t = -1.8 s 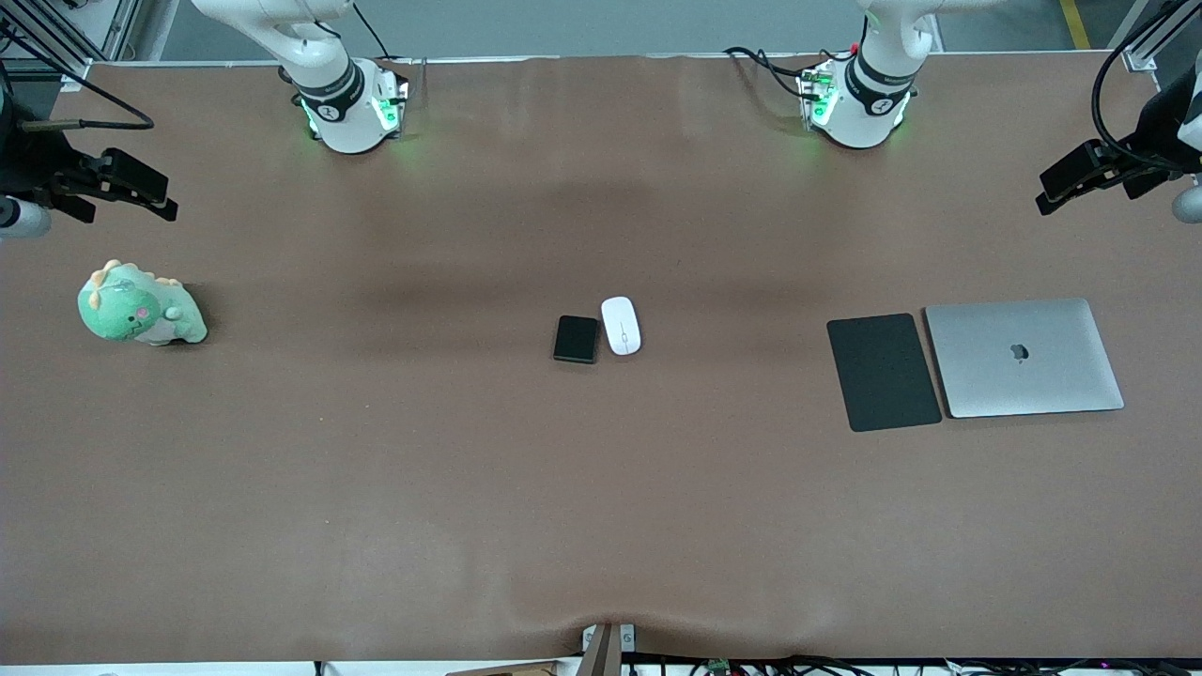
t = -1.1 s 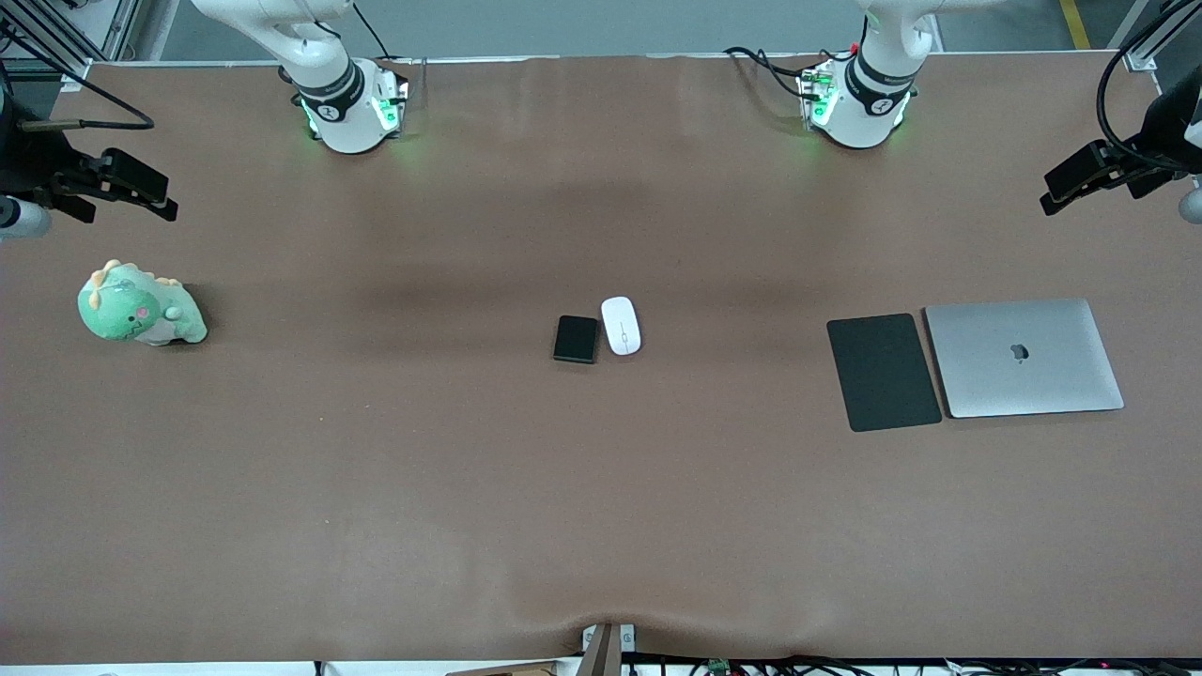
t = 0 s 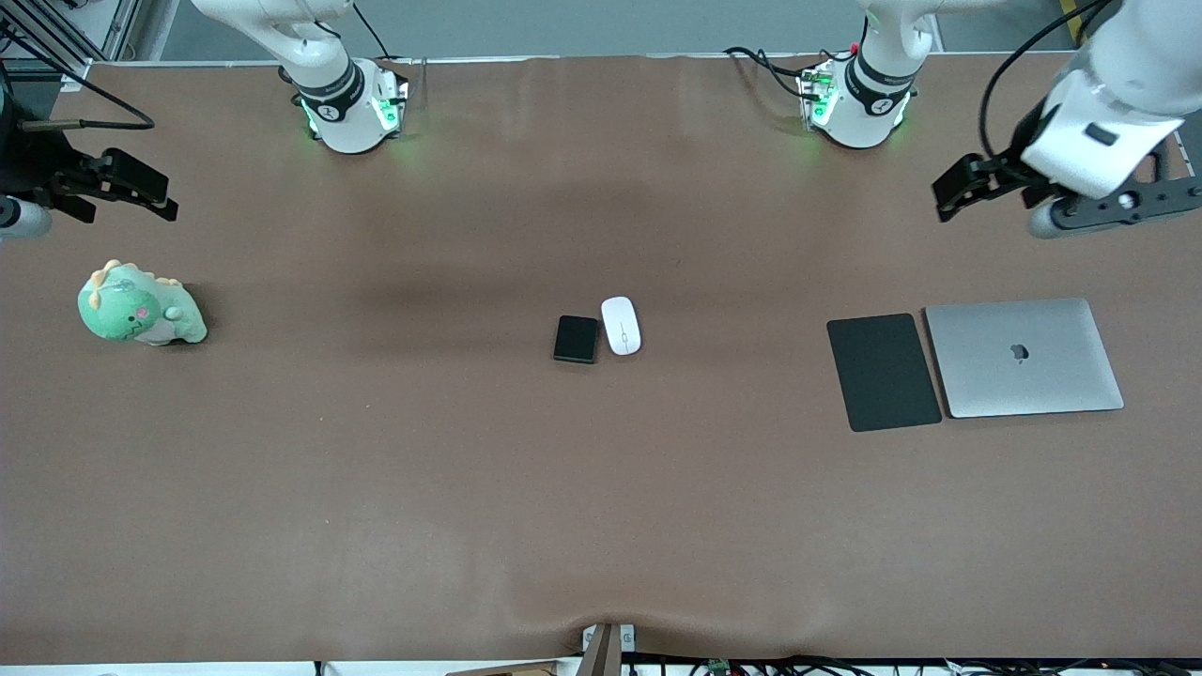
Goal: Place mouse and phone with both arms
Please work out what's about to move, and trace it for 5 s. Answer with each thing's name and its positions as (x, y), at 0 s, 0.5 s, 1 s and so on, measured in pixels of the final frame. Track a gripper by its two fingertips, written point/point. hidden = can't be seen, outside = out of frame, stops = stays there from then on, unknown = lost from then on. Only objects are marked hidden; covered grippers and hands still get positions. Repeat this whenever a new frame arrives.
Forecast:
robot's left gripper: (941, 216)/(1019, 203) (857, 272)/(929, 259) (808, 316)/(874, 304) (747, 328)/(809, 315) (692, 339)/(749, 324) (635, 348)/(685, 330) (619, 343)/(666, 323) (604, 346)/(649, 326) (605, 348)/(649, 330) (597, 340)/(640, 324) (599, 340)/(641, 325)
robot's right gripper: (98, 216)/(173, 214) (99, 216)/(174, 214) (99, 216)/(175, 214) (100, 216)/(175, 214) (102, 217)/(177, 215) (100, 223)/(175, 221) (106, 239)/(181, 236) (122, 250)/(195, 247) (104, 251)/(177, 251) (91, 249)/(162, 250) (92, 259)/(164, 260)

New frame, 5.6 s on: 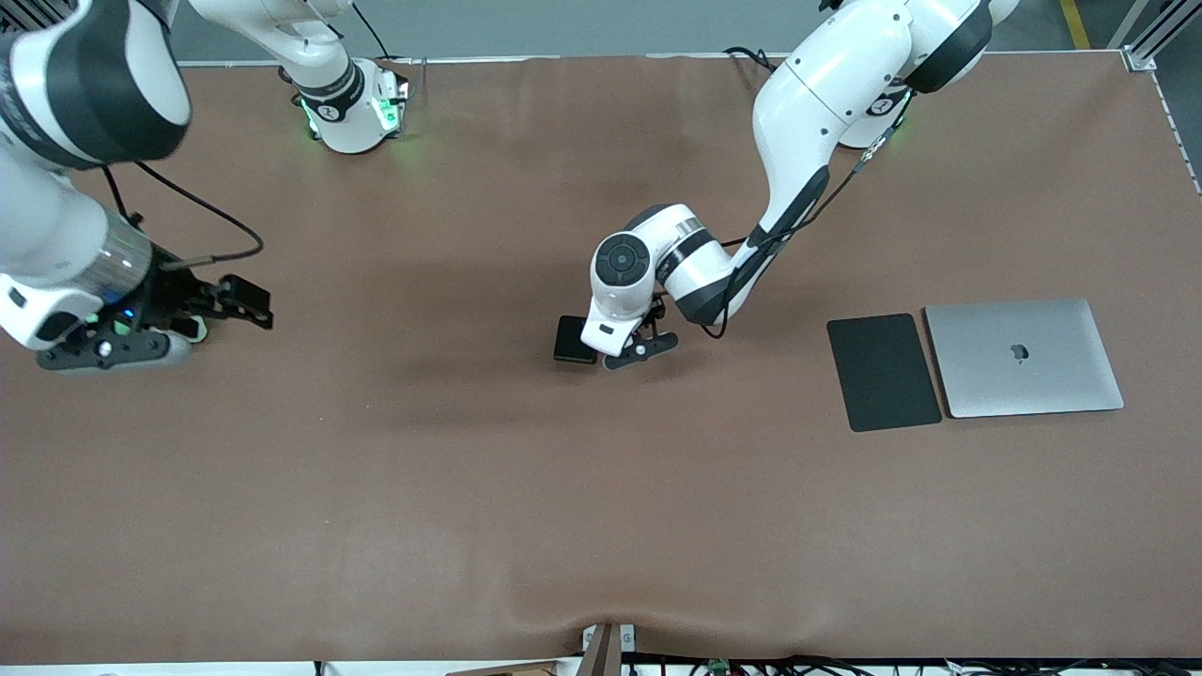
white computer mouse: hidden hidden hidden hidden (847, 346) (882, 347) (883, 355) (881, 364) stops
robot's left gripper: (604, 338)/(642, 324) (609, 337)/(637, 326) (628, 344)/(657, 332) (723, 365)/(755, 353) (831, 361)/(864, 352) (876, 360)/(907, 352) (884, 366)/(915, 358) (871, 374)/(900, 367) (868, 377)/(898, 371) (866, 385)/(910, 375) (901, 381)/(958, 369)
robot's right gripper: (199, 331)/(267, 323) (260, 373)/(323, 363) (323, 351)/(379, 340) (410, 313)/(467, 301) (468, 312)/(524, 308) (536, 315)/(588, 318) (540, 325)/(588, 331) (539, 342)/(587, 346) (548, 348)/(596, 353) stops

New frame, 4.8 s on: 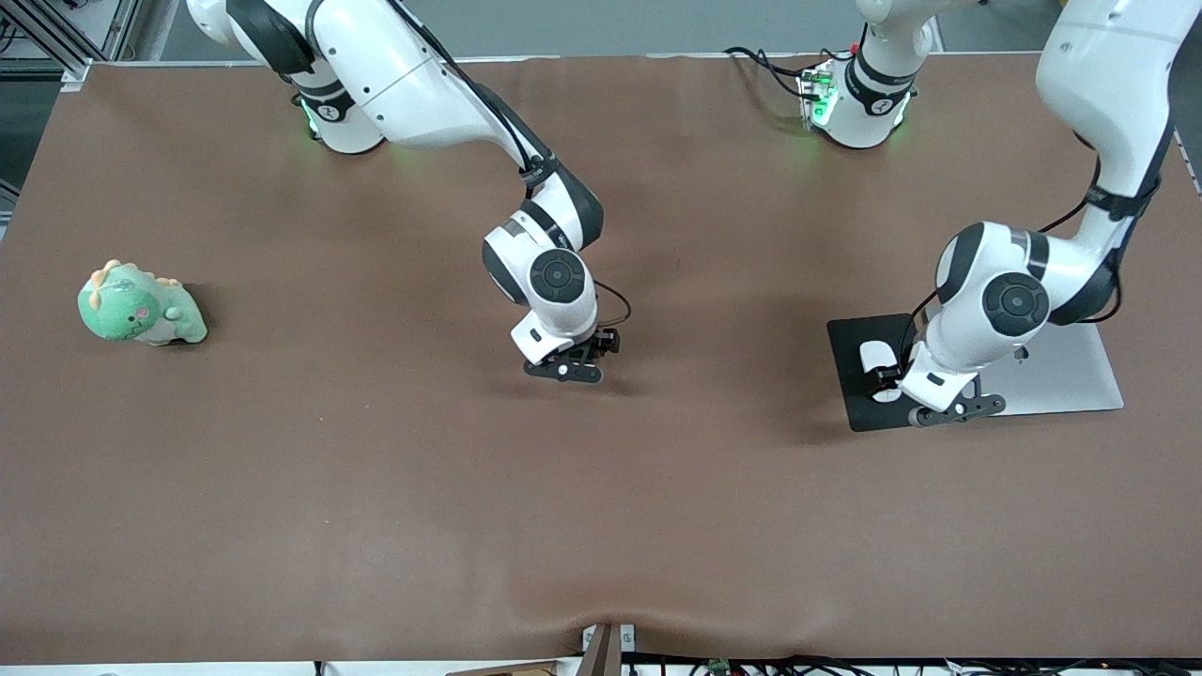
small black phone: (577, 340) (574, 346) (572, 352) (488, 364) (334, 379) (284, 379) (234, 379) (229, 364) stops
robot's left gripper: (874, 391)/(924, 381) (961, 359)/(1031, 345) (1013, 321)/(1095, 314) (1026, 265)/(1113, 259) (1020, 246)/(1104, 240) (1014, 242)/(1097, 237) (1027, 225)/(1110, 218) (1028, 219)/(1110, 212) (1029, 212)/(1113, 205) stops
robot's right gripper: (554, 345)/(601, 351) (554, 349)/(601, 354) (557, 352)/(596, 357) (480, 385)/(524, 391) (291, 390)/(338, 392) (193, 388)/(238, 389) (211, 395)/(253, 394) (215, 371)/(254, 372) (207, 372)/(246, 373) stops

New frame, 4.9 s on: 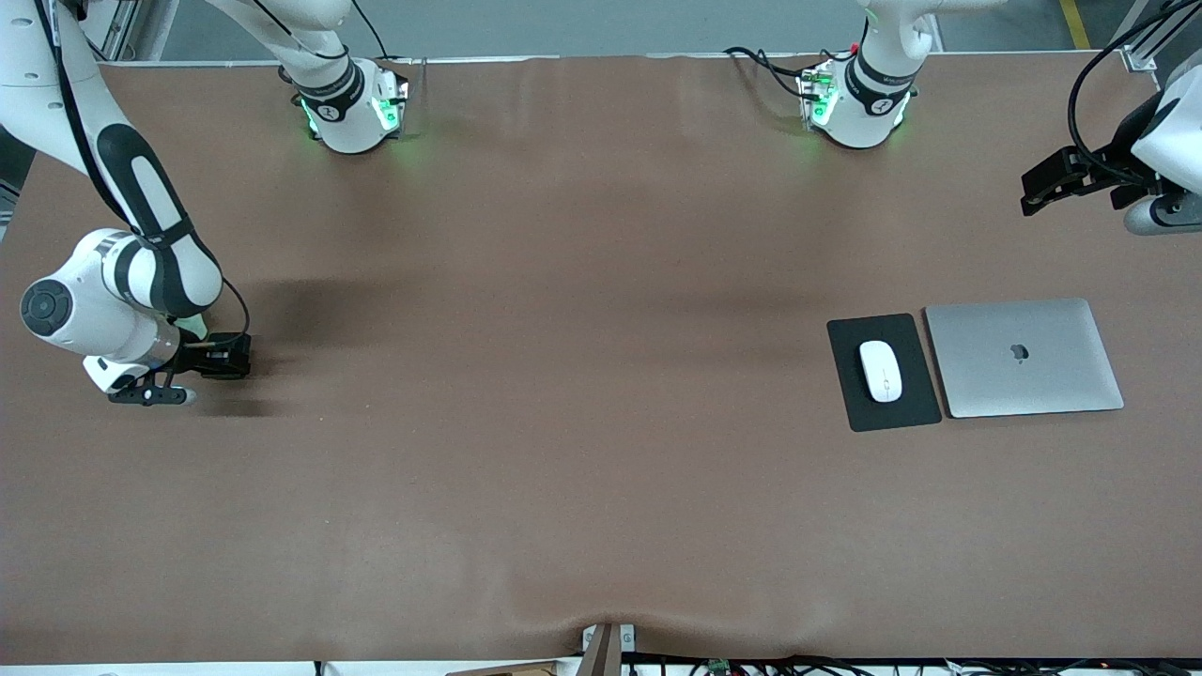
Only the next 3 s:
robot's right gripper: (206, 368)/(243, 369) (202, 366)/(248, 367) (191, 374)/(239, 372) (149, 357)/(208, 348) (111, 256)/(187, 249) (74, 195)/(155, 197) (76, 208)/(155, 212)

